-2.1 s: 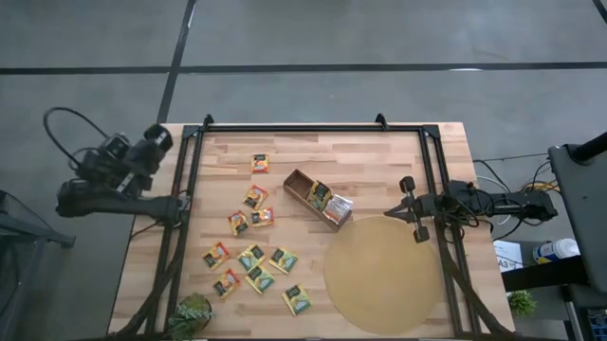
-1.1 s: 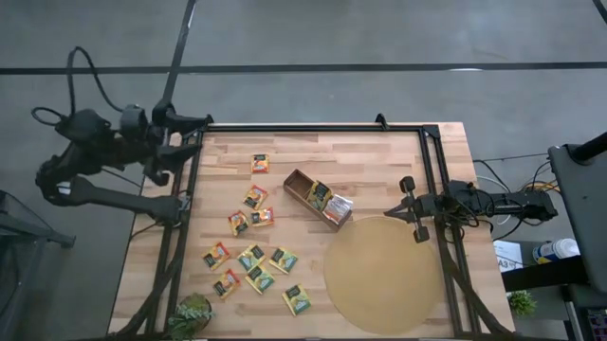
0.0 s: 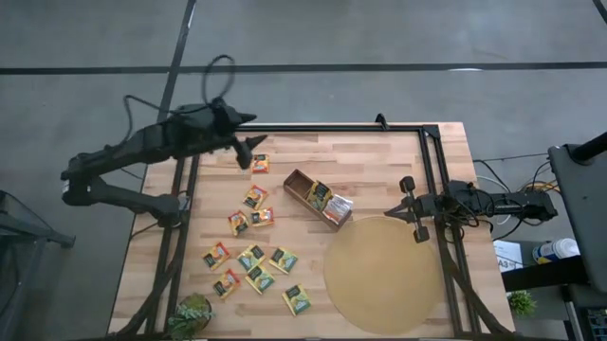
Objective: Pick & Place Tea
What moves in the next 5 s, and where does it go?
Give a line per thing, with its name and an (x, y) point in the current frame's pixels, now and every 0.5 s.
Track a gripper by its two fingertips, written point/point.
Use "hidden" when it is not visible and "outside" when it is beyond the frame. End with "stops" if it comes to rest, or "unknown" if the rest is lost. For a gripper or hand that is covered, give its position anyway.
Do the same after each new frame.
robot's left gripper: (257, 117)/(267, 135) (261, 110)/(272, 127) (258, 121)/(266, 137) (253, 141)/(258, 156) (260, 152)/(262, 168) (269, 189)/(277, 204) (273, 220)/(282, 235) (272, 235)/(282, 250) (277, 247)/(287, 262) (278, 244)/(287, 259) (278, 245)/(285, 257)

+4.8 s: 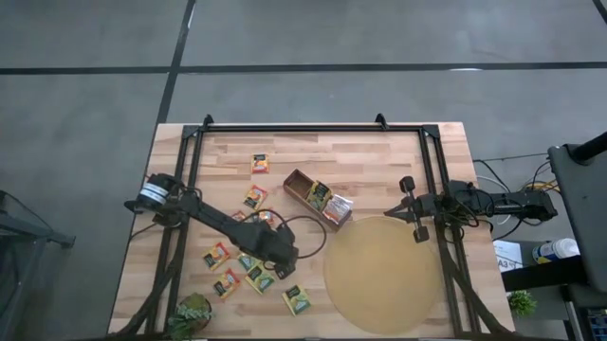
robot's left gripper: (278, 245)/(287, 260) (280, 248)/(282, 250) (282, 248)/(282, 248) (285, 254)/(285, 254) (279, 256)/(279, 269) (274, 247)/(266, 262) (284, 241)/(277, 256) (286, 243)/(281, 258) (265, 242)/(271, 257) (273, 255)/(285, 264) (270, 257)/(281, 268)

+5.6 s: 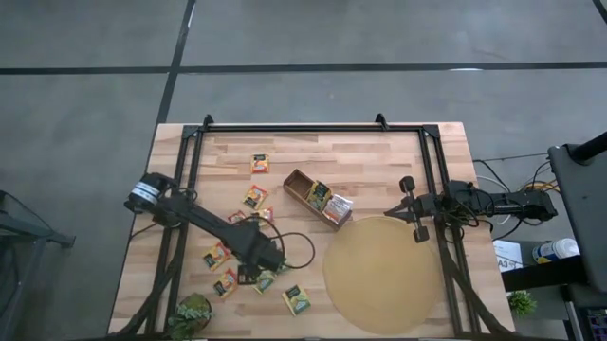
robot's left gripper: (251, 250)/(250, 266) (250, 241)/(247, 257) (258, 241)/(255, 257) (257, 240)/(255, 255) (260, 240)/(259, 256) (260, 247)/(260, 250) (261, 240)/(261, 240) (283, 214)/(283, 214) (310, 190)/(310, 190) (313, 186)/(313, 186) (313, 186)/(313, 186)

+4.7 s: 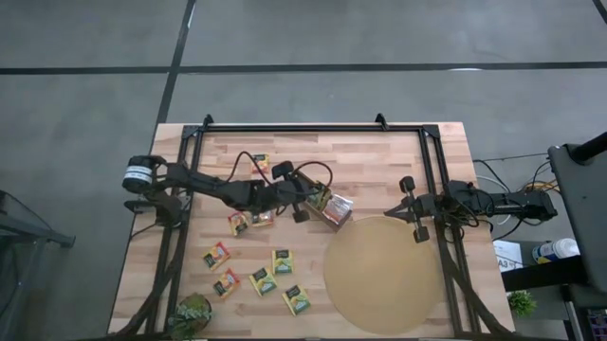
robot's left gripper: (312, 185)/(312, 185) (314, 187)/(314, 187) (313, 185)/(313, 185) (314, 185)/(314, 185) (317, 187)/(317, 188) (312, 183)/(314, 189) (312, 183)/(314, 189) (312, 183)/(314, 189) (305, 199)/(306, 206) (292, 219)/(294, 226) (276, 246)/(279, 261)

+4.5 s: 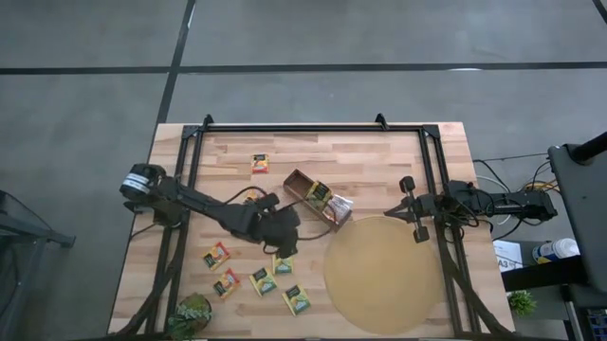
robot's left gripper: (292, 219)/(294, 226) (276, 246)/(279, 261) (265, 245)/(272, 258) (273, 241)/(280, 252) (268, 241)/(276, 252) (270, 243)/(277, 254) (271, 246)/(278, 257) (271, 246)/(278, 258) (274, 250)/(275, 251) (277, 251)/(277, 251) (281, 246)/(281, 246)

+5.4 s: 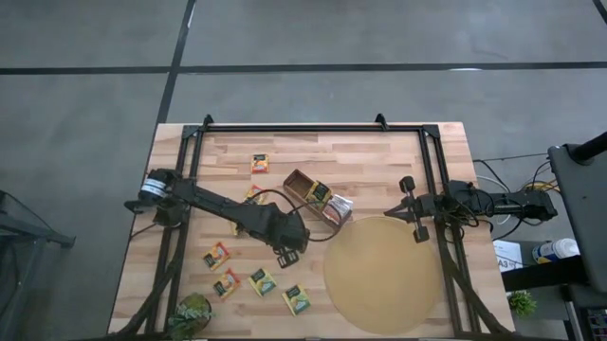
robot's left gripper: (286, 237)/(286, 237) (290, 230)/(290, 230) (291, 221)/(294, 228) (286, 213)/(292, 225) (286, 219)/(293, 229) (285, 220)/(292, 230) (289, 219)/(294, 230) (285, 221)/(291, 232) (289, 225)/(290, 226) stops

